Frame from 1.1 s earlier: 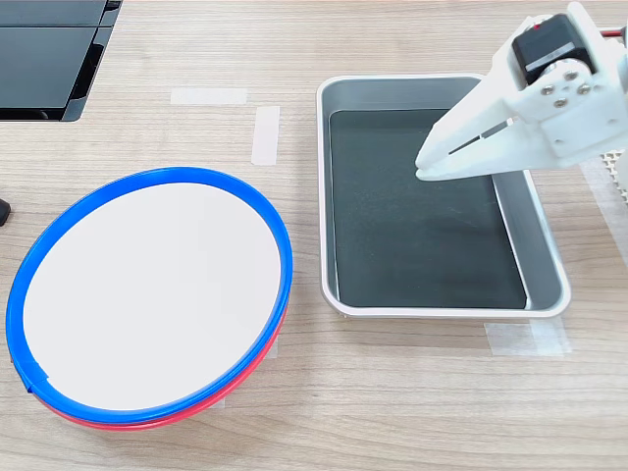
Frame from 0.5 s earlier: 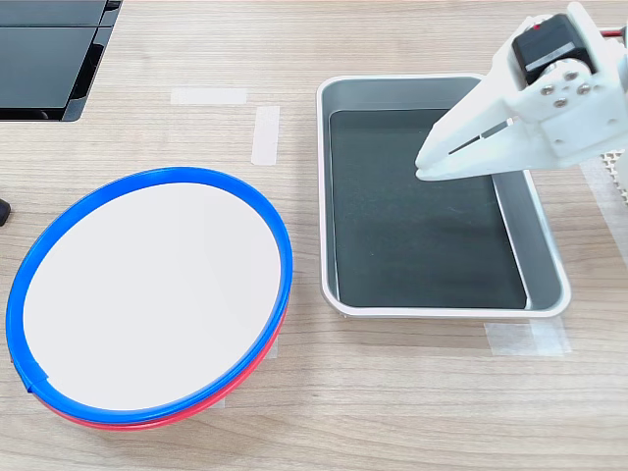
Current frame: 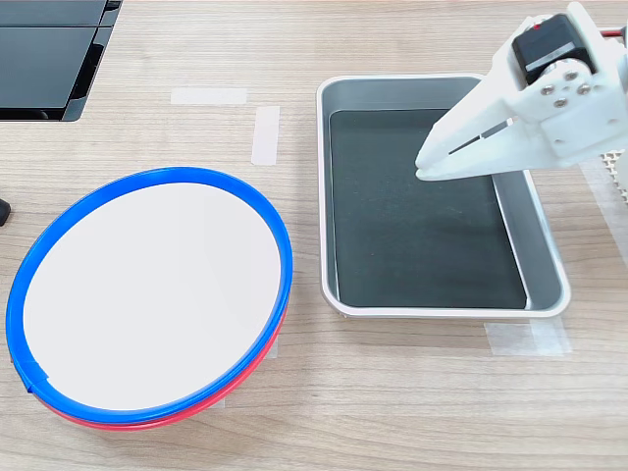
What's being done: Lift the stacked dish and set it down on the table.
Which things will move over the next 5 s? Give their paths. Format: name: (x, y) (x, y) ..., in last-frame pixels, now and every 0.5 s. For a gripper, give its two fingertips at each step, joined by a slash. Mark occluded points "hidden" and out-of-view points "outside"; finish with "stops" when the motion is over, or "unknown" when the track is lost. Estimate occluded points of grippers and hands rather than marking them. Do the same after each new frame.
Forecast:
blue-rimmed white dish: (149, 295) (149, 295) (149, 295) (149, 295) (149, 295) (145, 294) (125, 289) (112, 287) (111, 285) (86, 105) (208, 67)
red-rimmed white dish: (150, 304) (150, 304) (150, 304) (150, 304) (150, 304) (150, 304) (140, 306) (136, 307) (146, 300) stops
gripper: (414, 128)/(414, 129) (415, 131)/(415, 131) (417, 126)/(417, 127) (352, 145)/(375, 151) (287, 222)/(314, 220) (263, 249)/(292, 244) (229, 247)/(256, 245) (218, 241)/(221, 241) (219, 219)/(220, 219) (208, 80)/(209, 81) (276, 58)/(277, 59)

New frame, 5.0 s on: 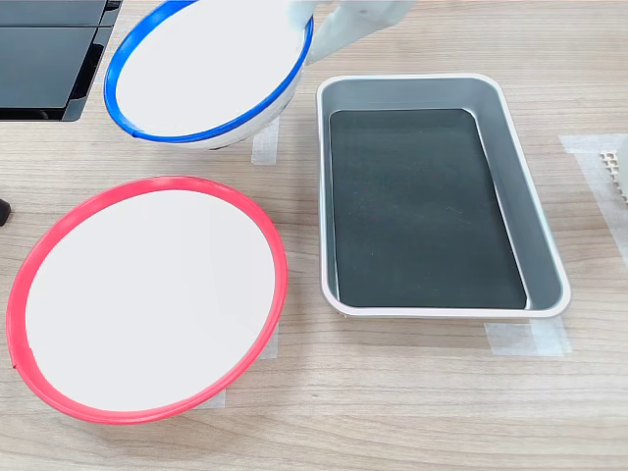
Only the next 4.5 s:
blue-rimmed white dish: (208, 67) (197, 80) (185, 90) (183, 92) (190, 96) (193, 97) stops
gripper: (276, 58)/(277, 59) (264, 81)/(264, 81) (252, 76)/(252, 76) (249, 85)/(249, 85) (275, 91)/(290, 95) (331, 71)/(339, 74) (376, 83)/(376, 83) (416, 146)/(416, 146) (416, 139)/(416, 139) (416, 139)/(416, 139)

